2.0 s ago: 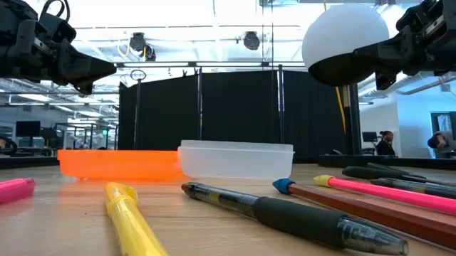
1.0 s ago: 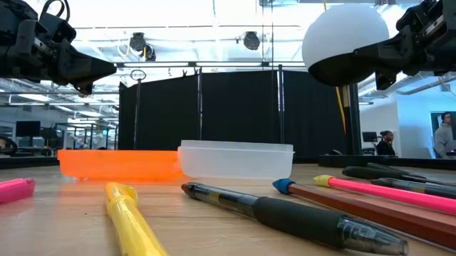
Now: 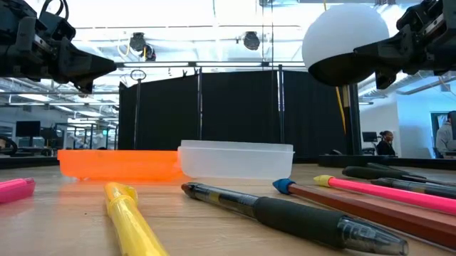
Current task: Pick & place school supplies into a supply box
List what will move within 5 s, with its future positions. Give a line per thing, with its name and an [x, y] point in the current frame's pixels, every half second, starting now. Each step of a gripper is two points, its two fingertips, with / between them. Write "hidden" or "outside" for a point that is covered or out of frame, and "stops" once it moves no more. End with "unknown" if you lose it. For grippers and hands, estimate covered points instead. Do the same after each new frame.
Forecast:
black-handled scissors: [392, 174] [392, 174] [392, 174] [392, 174] [392, 174] [392, 174] [392, 174] [392, 174] [392, 174] [398, 176] [387, 156]
robot's left gripper: [117, 67]/[114, 64] [115, 58]/[112, 56] [113, 33]/[111, 31] [114, 37]/[111, 34] [114, 38]/[111, 35] [114, 39]/[112, 36] [115, 41]/[112, 38] [115, 41]/[112, 38] [115, 42]/[112, 39] stops
robot's right gripper: [360, 64]/[360, 64] [349, 6]/[349, 6] outside outside [335, 64]/[336, 64] [371, 130]/[385, 123] [365, 157]/[382, 152] [360, 169]/[378, 165] [366, 172]/[382, 168] [390, 209]/[402, 206] [392, 201]/[395, 201]

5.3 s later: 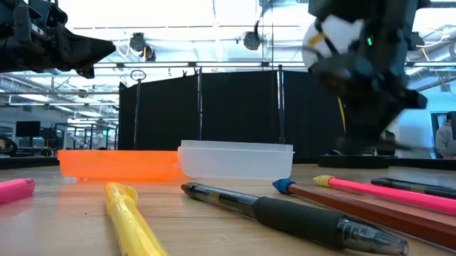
black-handled scissors: [381, 146] [327, 101] [254, 94] [238, 121] [234, 138] [232, 156] hidden hidden hidden hidden hidden
robot's left gripper: [115, 47]/[113, 45] [115, 47]/[113, 45] [116, 49]/[113, 47] [118, 55]/[115, 54] [118, 57]/[115, 55] [118, 56]/[115, 54] [118, 56]/[115, 54] [118, 56]/[115, 54] [117, 52]/[115, 50] [117, 54]/[115, 51] [119, 59]/[117, 56]
robot's right gripper: [361, 154]/[365, 155] [286, 83]/[289, 87] [233, 98]/[236, 101] [226, 126]/[230, 128] [225, 140]/[229, 142] [226, 154]/[230, 155] [233, 157]/[236, 158] [236, 158]/[240, 159] [234, 157]/[241, 159] [221, 107]/[226, 110] [248, 49]/[249, 49]

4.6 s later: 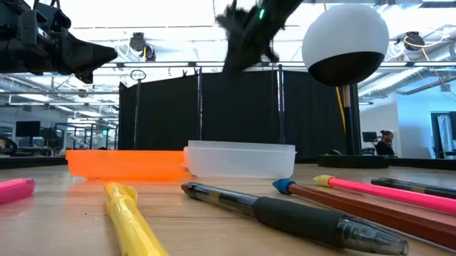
robot's left gripper: [118, 54]/[115, 52] [121, 63]/[120, 61] [122, 72]/[122, 71] [121, 81]/[122, 79] [124, 84]/[124, 79] outside outside outside outside outside outside
robot's right gripper: [224, 74]/[229, 75] [256, 51]/[256, 51] [267, 74]/[267, 74] [285, 68]/[285, 69] [293, 76]/[293, 76] [293, 68]/[293, 68] [293, 71]/[293, 71] [293, 72]/[293, 72] [293, 74]/[293, 74] [296, 70]/[296, 70] [303, 58]/[303, 58]

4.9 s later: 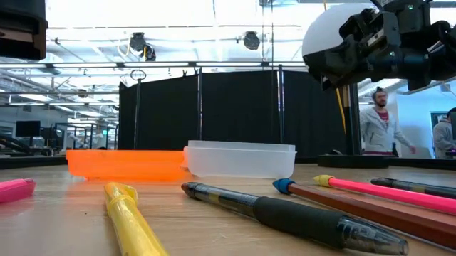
dark pen: hidden hidden hidden hidden [126, 88] [170, 100] [229, 121] [226, 140] [225, 140] [224, 141] [224, 144]
robot's left gripper: outside outside outside outside [41, 106]/[32, 109] [222, 94]/[219, 97] [234, 126]/[231, 128] [233, 149]/[230, 150] [232, 149]/[229, 151] [232, 150]/[228, 151] [230, 153]/[226, 154]
robot's right gripper: [303, 58]/[303, 58] [303, 58]/[303, 58] [303, 58]/[303, 58] [303, 58]/[303, 58] [303, 60]/[303, 60] [303, 62]/[303, 62] [303, 66]/[303, 66] stops

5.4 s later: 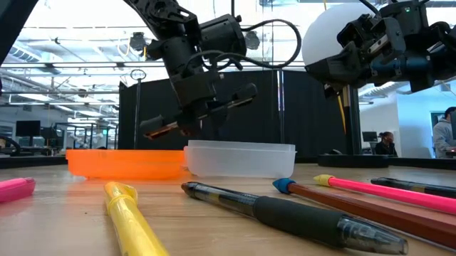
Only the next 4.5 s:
robot's left gripper: [224, 164]/[219, 166] [233, 157]/[220, 163] [243, 44]/[231, 54] outside [99, 68]/[89, 61] [91, 86]/[90, 85] [97, 65]/[97, 65] [124, 20]/[122, 17] [119, 24]/[116, 20] [119, 24]/[116, 21]
robot's right gripper: [305, 68]/[305, 68] [305, 72]/[305, 72] [306, 76]/[306, 76] [306, 65]/[306, 65] [304, 70]/[304, 70] [304, 71]/[304, 71] [301, 73]/[301, 73] [274, 28]/[274, 28] [277, 93]/[277, 93] [344, 86]/[358, 95]

